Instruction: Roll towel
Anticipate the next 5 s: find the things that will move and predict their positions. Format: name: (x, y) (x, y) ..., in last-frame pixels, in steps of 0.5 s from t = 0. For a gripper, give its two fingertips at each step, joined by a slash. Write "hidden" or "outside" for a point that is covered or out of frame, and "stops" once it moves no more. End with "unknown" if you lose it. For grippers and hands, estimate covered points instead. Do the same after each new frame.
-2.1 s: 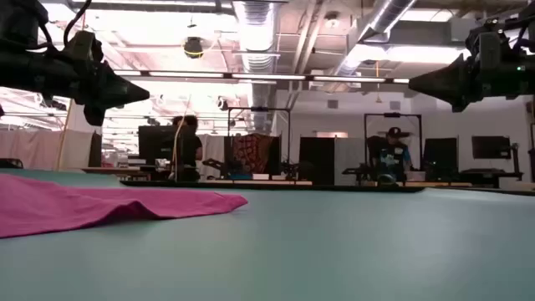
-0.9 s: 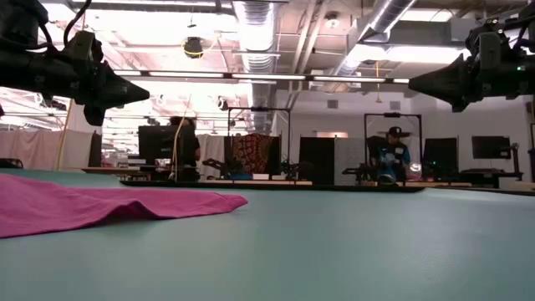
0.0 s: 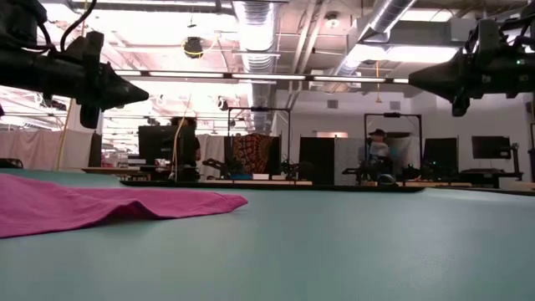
magenta towel: (71, 204) (71, 204) (71, 204) (71, 204) (71, 204) (82, 200) (213, 157) (323, 125) (297, 127) (276, 129) (272, 130)
robot's left gripper: (146, 93)/(146, 93) (142, 20)/(134, 8) (190, 71)/(175, 59) (230, 147)/(208, 142) (217, 212)/(197, 213) (216, 186)/(216, 186) outside outside outside (276, 0)/(276, 0) (273, 4)/(273, 4)
robot's right gripper: (403, 88)/(403, 92) (403, 87)/(403, 91) (403, 98)/(403, 102) (403, 101)/(403, 105) (403, 102)/(403, 105) (403, 100)/(403, 104) (404, 78)/(403, 83) (392, 95)/(388, 106) (381, 153)/(383, 155) (344, 178)/(351, 177) (341, 194)/(347, 195)

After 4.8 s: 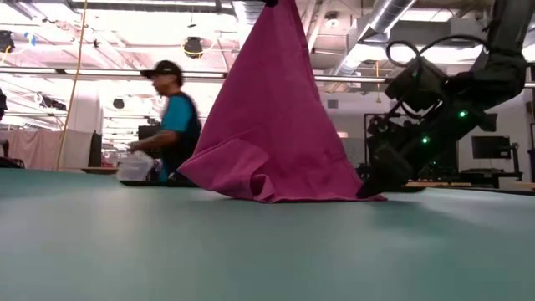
magenta towel: (273, 130) (272, 130) (260, 125) (278, 105) (288, 91) (288, 90) (265, 100) (262, 139) (268, 163) (269, 168) (269, 170)
robot's left gripper: (274, 4)/(274, 4) (273, 4)/(273, 4) (257, 9)/(257, 9) outside outside outside outside (178, 51)/(178, 51) (189, 104)/(189, 104) (188, 114)/(188, 114) (184, 118)/(184, 118)
robot's right gripper: (347, 201)/(355, 200) (342, 198)/(342, 198) (325, 97)/(326, 97) (358, 22)/(358, 22) outside outside outside (348, 58)/(349, 58) (354, 117)/(354, 117) (348, 120)/(348, 120) (349, 119)/(349, 119)

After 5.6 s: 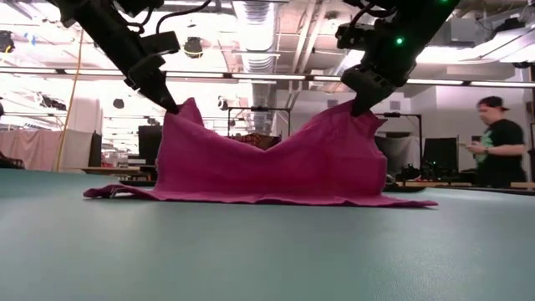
magenta towel: (269, 171) (270, 178) (271, 184) (271, 188) (269, 190) (267, 191) stops
robot's left gripper: (177, 111)/(177, 111) (172, 120)/(172, 120) (167, 124)/(166, 124) (153, 132)/(145, 131) (166, 129)/(156, 127) (153, 157)/(151, 156) (141, 170)/(141, 169) (138, 190)/(138, 189) (148, 175)/(148, 174) (143, 171)/(143, 171) (146, 151)/(146, 152)
robot's right gripper: (348, 120)/(348, 120) (353, 127)/(354, 126) (357, 136)/(359, 135) (362, 145)/(364, 142) (363, 146)/(365, 143) (360, 146)/(363, 142) stops

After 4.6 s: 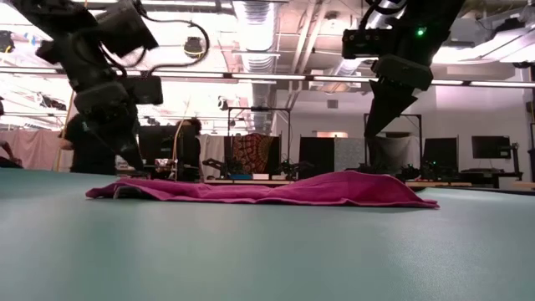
robot's left gripper: (143, 164)/(143, 164) (144, 157)/(144, 156) (139, 172)/(142, 172) (134, 182)/(138, 181) (144, 176)/(144, 176) (135, 170)/(135, 170) (110, 178)/(110, 178) (96, 180)/(96, 180) (135, 142)/(135, 143) (168, 138)/(169, 138) (169, 168)/(168, 170)
robot's right gripper: (359, 143)/(361, 140) (358, 143)/(360, 140) (356, 142)/(358, 139) (356, 142)/(358, 139) (356, 142)/(358, 139) (357, 142)/(359, 139) (356, 142)/(358, 139) (356, 142)/(358, 139) (356, 142)/(358, 139) (342, 141)/(344, 138) (340, 144)/(341, 139)

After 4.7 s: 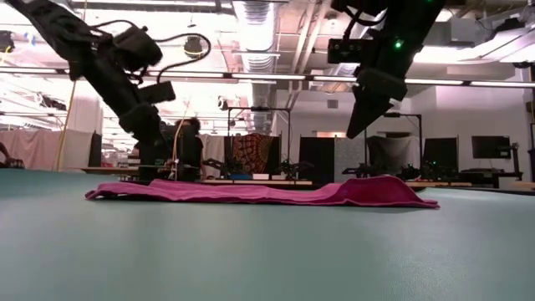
robot's left gripper: (172, 154)/(172, 154) (171, 171)/(170, 173) (164, 179)/(162, 181) (163, 182)/(163, 182) (167, 178)/(166, 179) (166, 177)/(162, 181) (162, 178)/(159, 182) (157, 183)/(155, 185) (157, 183)/(157, 183) (168, 162)/(168, 162) (169, 158)/(168, 159)
robot's right gripper: (341, 143)/(342, 139) (341, 144)/(342, 140) (342, 144)/(343, 140) (340, 144)/(341, 140) (341, 143)/(342, 139) (341, 143)/(342, 140) (341, 143)/(342, 140) (342, 142)/(342, 139) (341, 142)/(341, 138) (341, 142)/(341, 138) (326, 141)/(328, 137)

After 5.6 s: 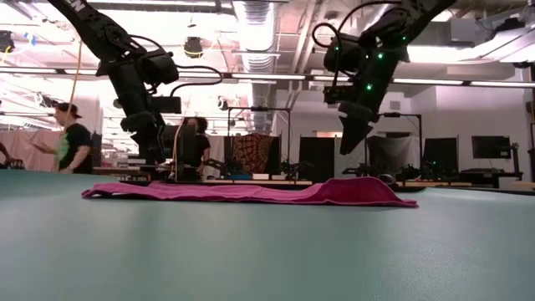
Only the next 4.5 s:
magenta towel: (251, 193) (251, 193) (251, 193) (250, 193) (244, 190) (222, 181) (210, 177) (205, 172) (203, 169) (203, 168)
robot's left gripper: (164, 159)/(162, 160) (159, 165)/(156, 168) (158, 184)/(155, 188) (160, 185)/(160, 185) (163, 168)/(163, 168) (160, 130)/(160, 130) (159, 128)/(159, 128) (175, 105)/(175, 105) (173, 105)/(173, 105) (178, 100)/(178, 100)
robot's right gripper: (335, 158)/(340, 156) (330, 156)/(334, 154) (329, 155)/(332, 153) (328, 155)/(332, 153) (328, 155)/(332, 153) (321, 151)/(324, 151) (256, 101)/(260, 99) (195, 98)/(201, 94) (185, 101)/(192, 97) (183, 97)/(189, 94)

